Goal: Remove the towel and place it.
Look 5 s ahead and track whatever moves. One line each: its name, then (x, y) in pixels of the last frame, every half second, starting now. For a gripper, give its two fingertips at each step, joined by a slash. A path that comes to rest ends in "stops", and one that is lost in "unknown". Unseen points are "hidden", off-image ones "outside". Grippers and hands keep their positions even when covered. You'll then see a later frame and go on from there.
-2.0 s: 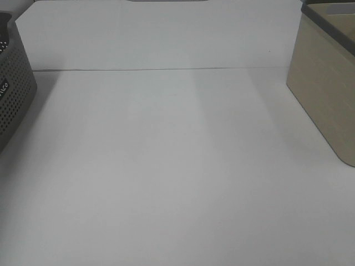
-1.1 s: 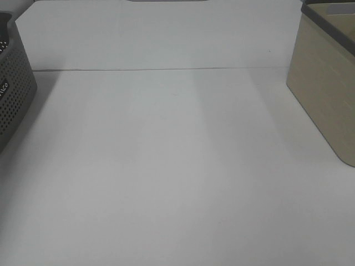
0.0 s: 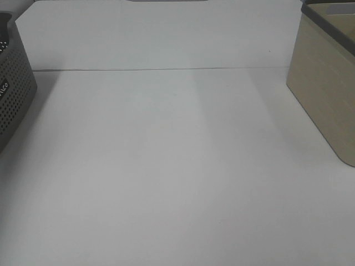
dark navy towel: hidden hidden hidden hidden (28, 51) (84, 56) (106, 58) (109, 59) (110, 59) (110, 51) (123, 27)
right gripper: outside outside outside outside (281, 111)/(292, 78) (231, 84)/(240, 64) (170, 101)/(185, 79) (161, 112)/(177, 96) (165, 107)/(172, 101) (170, 90)/(174, 87) (202, 42)/(204, 39)

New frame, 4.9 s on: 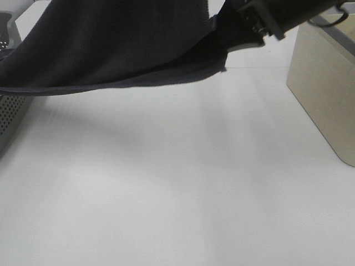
dark navy towel: (108, 36) (160, 37) (201, 49) (175, 45) (175, 35) (174, 31) (174, 28) (160, 28) (170, 30) (173, 33) (170, 35)

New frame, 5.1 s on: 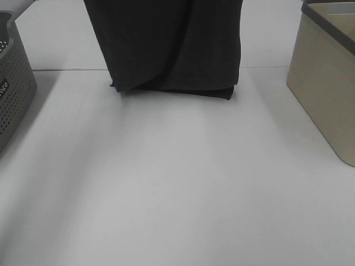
dark navy towel: (169, 36) (163, 46) (155, 63) (163, 117) (171, 171) (174, 187) stops

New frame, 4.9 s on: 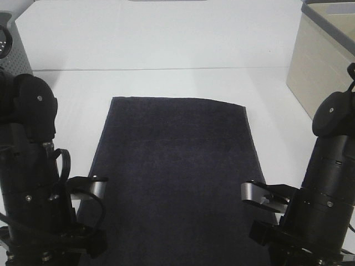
left gripper: outside outside (76, 201)/(116, 214) (47, 107)/(90, 108) (34, 98)/(74, 93) (65, 95)/(99, 89) (87, 101)/(115, 95) (103, 104)/(128, 98) (112, 106)/(136, 98) (124, 107)/(133, 104) (125, 105)/(128, 102)
right gripper: outside outside (247, 204)/(275, 205) (265, 86)/(298, 101) (268, 82)/(305, 94) (246, 76)/(277, 87) (235, 95)/(264, 107) (228, 105)/(254, 116) (223, 103)/(248, 112) (228, 108)/(236, 110) (231, 103)/(234, 103)

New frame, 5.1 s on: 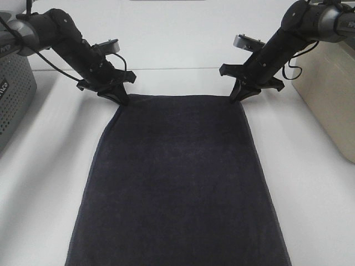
dark navy towel: (178, 187) (180, 176) (181, 168) (183, 162) (183, 166) (183, 171) (183, 172) (183, 173) (182, 174) (180, 173) (179, 172)
left gripper: (125, 105)/(128, 102) (126, 78)/(130, 75) (131, 63)/(135, 59) (137, 49)/(139, 45) (139, 56)/(140, 53) (142, 67)/(144, 63) (144, 72)/(145, 68) (145, 77)/(147, 72) (146, 81)/(148, 74) (144, 74)/(145, 67) (142, 68)/(142, 60)
right gripper: (231, 101)/(234, 102) (228, 72)/(231, 74) (225, 52)/(229, 56) (223, 35)/(226, 41) (218, 46)/(223, 51) (217, 53)/(222, 57) (215, 50)/(226, 53) (212, 47)/(230, 49) (210, 45)/(233, 46) (210, 47)/(234, 48) (211, 49)/(235, 50)

